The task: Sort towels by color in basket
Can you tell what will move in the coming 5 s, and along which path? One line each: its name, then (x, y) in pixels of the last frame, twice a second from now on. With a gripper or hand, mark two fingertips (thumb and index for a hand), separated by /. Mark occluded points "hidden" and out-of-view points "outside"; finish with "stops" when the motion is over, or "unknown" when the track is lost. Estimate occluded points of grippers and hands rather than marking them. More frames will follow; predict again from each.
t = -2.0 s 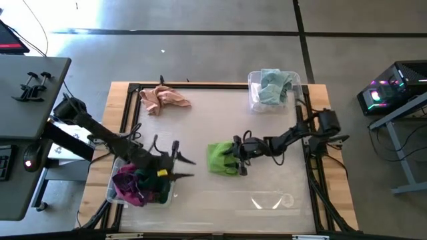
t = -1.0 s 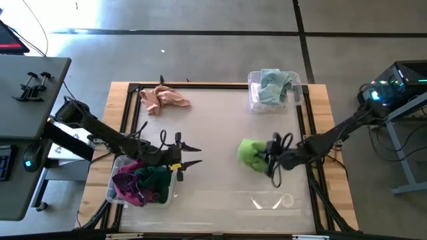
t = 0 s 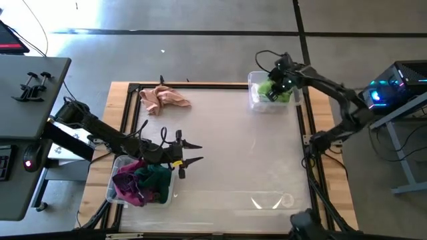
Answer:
pale pink towel: (162, 99) (162, 99) (162, 99) (162, 99) (162, 100) (158, 101) (153, 102) (209, 117) (216, 128) (222, 139) (229, 151)
robot's left gripper: (202, 148)/(203, 157) (202, 148)/(203, 157) (198, 126)/(202, 133) (178, 98)/(184, 104) (159, 93)/(168, 98) (154, 97)/(162, 101) (154, 97)/(154, 98) (204, 114)/(204, 114) (224, 138)/(224, 138) (223, 143)/(225, 148) (214, 132)/(216, 139)
robot's right gripper: (273, 91)/(273, 90) (273, 97)/(277, 93) (267, 88)/(272, 84) (246, 127)/(250, 122) (247, 131)/(251, 126) (247, 131)/(251, 126) (247, 132)/(250, 127) (245, 142)/(247, 135) (242, 156)/(242, 147) (228, 147)/(229, 136) (221, 139)/(224, 129)

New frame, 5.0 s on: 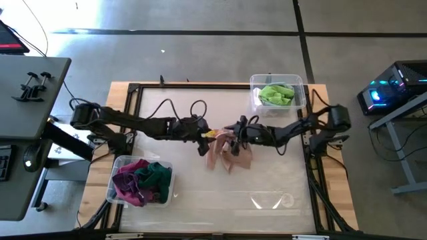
lime green towel: (277, 95) (277, 95) (277, 95) (277, 95) hidden hidden hidden hidden hidden hidden (283, 105)
pale pink towel: (229, 151) (234, 157) (247, 137) (271, 97) (279, 90) (277, 95) (277, 95) (277, 95) (277, 95) (277, 96) (276, 102)
clear basket of light towels: (278, 95) (278, 95) (278, 95) (278, 95) (278, 95) (278, 96) (278, 96) (278, 96) (278, 96) (279, 97) (282, 104)
robot's left gripper: (214, 132)/(216, 139) (209, 133)/(213, 140) (203, 131)/(207, 138) (205, 130)/(209, 137) (207, 130)/(211, 137) (208, 128)/(212, 136) (208, 128)/(212, 136) (209, 128)/(213, 136) (211, 128)/(215, 136) (213, 128)/(216, 136) (217, 134)/(220, 143)
robot's right gripper: (221, 139)/(224, 129) (226, 143)/(228, 138) (242, 136)/(242, 135) (277, 70)/(278, 69) (269, 87)/(269, 85) (268, 89)/(270, 83) (269, 87)/(274, 79) (273, 93)/(277, 91) (271, 93)/(276, 89) (261, 94)/(267, 89) (257, 122)/(262, 116)

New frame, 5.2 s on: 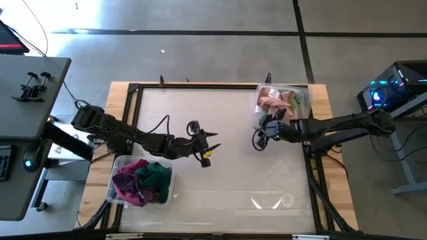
lime green towel: (283, 105) (282, 98) (282, 93) stops
pale pink towel: (276, 104) (280, 94) (283, 87) stops
clear basket of light towels: (283, 106) (283, 97) (283, 91) stops
clear basket of dark towels: (141, 181) (141, 181) (141, 181) (141, 181) (141, 181) (141, 181) (144, 173) (149, 159) (153, 124) (156, 102) (158, 98)
robot's left gripper: (218, 134)/(220, 143) (218, 134)/(221, 143) (219, 136)/(221, 145) (194, 142)/(194, 151) (163, 159)/(163, 167) (163, 155)/(163, 161) (165, 155)/(165, 160) (172, 135)/(172, 137) (177, 107)/(177, 109) (176, 83)/(175, 86) (172, 70)/(175, 78)
robot's right gripper: (255, 128)/(259, 121) (260, 118)/(265, 111) (254, 123)/(258, 116) (245, 150)/(248, 143) (242, 151)/(245, 145) stops

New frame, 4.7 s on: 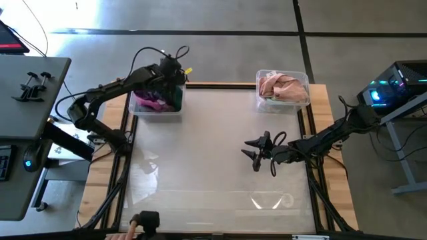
clear basket of dark towels: (157, 97) (158, 99) (158, 98) (158, 96) (161, 92) stops
robot's left gripper: (174, 75)/(175, 82) (183, 90)/(186, 97) (172, 129)/(175, 134) (159, 116)/(162, 118) (166, 108)/(169, 110) (168, 114)/(170, 117) (172, 124)/(175, 127) (177, 125)/(179, 128) (177, 124)/(180, 127) (188, 120)/(189, 123) (175, 116)/(177, 119)
robot's right gripper: (241, 150)/(244, 143) (242, 150)/(244, 143) (249, 145)/(252, 138) (250, 138)/(254, 131) (267, 120)/(274, 116) (277, 112)/(284, 109) (258, 132)/(263, 127) (267, 147)/(267, 141) (278, 158)/(278, 158) (275, 154)/(275, 154) (273, 152)/(273, 152)

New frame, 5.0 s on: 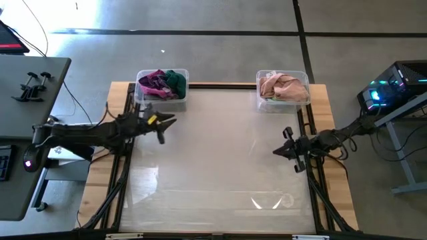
robot's left gripper: (175, 116)/(177, 119) (168, 126)/(169, 130) (168, 139)/(168, 139) stops
robot's right gripper: (273, 152)/(273, 152) (271, 150)/(271, 150) (271, 150)/(271, 150) (273, 124)/(273, 124) (268, 140)/(268, 140) (274, 158)/(274, 158) (269, 145)/(269, 145) (268, 141)/(268, 141) stops

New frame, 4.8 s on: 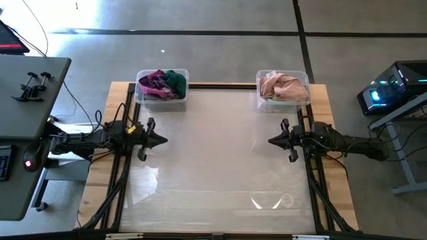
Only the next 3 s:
human hand: outside outside outside outside (12, 166)/(25, 162) (16, 159)/(28, 148) (17, 159)/(29, 148)

